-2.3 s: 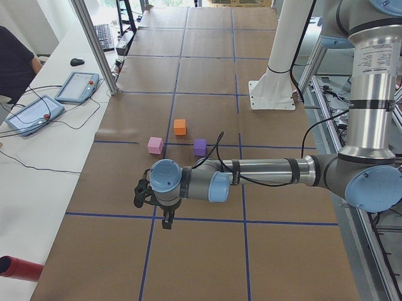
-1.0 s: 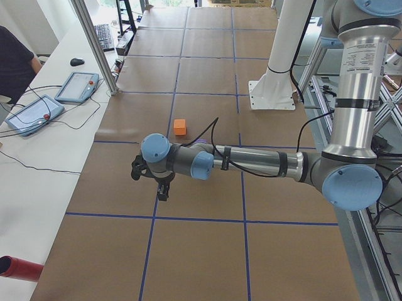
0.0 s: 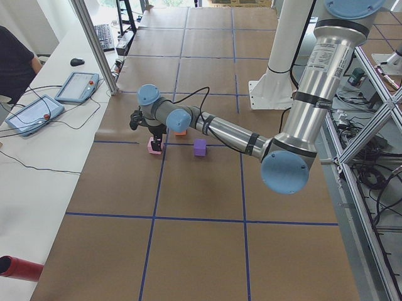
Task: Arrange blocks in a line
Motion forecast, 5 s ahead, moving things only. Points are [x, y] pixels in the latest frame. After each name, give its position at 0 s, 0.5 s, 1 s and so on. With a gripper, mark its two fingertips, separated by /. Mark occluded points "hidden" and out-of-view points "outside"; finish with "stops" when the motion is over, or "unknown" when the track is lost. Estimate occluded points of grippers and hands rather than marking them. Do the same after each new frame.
orange block: [180, 127] [180, 127] [180, 127] [180, 127] [180, 127] [180, 127] [180, 127] [179, 127] [176, 130] [175, 135] [176, 144]
robot's left gripper: [163, 137]/[167, 123] [177, 128]/[179, 115] [180, 129]/[181, 116] [178, 131]/[179, 118] [178, 132]/[180, 120] [180, 133]/[181, 121] [180, 134]/[181, 123] [179, 130]/[180, 122] [172, 127]/[173, 118] [175, 142]/[177, 133] [176, 152]/[178, 143]

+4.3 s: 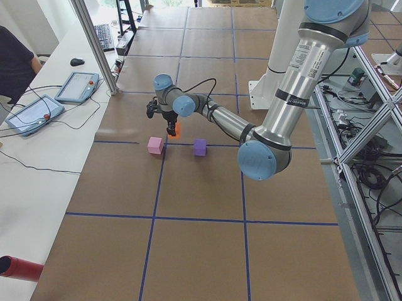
orange block: [174, 131] [175, 140] [177, 149] stops
robot's left gripper: [173, 135]/[175, 127] [176, 148]/[178, 139] [176, 154]/[178, 146] [176, 152]/[178, 143] [176, 153]/[177, 144] [175, 153]/[176, 144] [175, 153]/[177, 144] [176, 153]/[178, 143] [174, 152]/[177, 138] [168, 141]/[171, 126] [161, 150]/[162, 134]

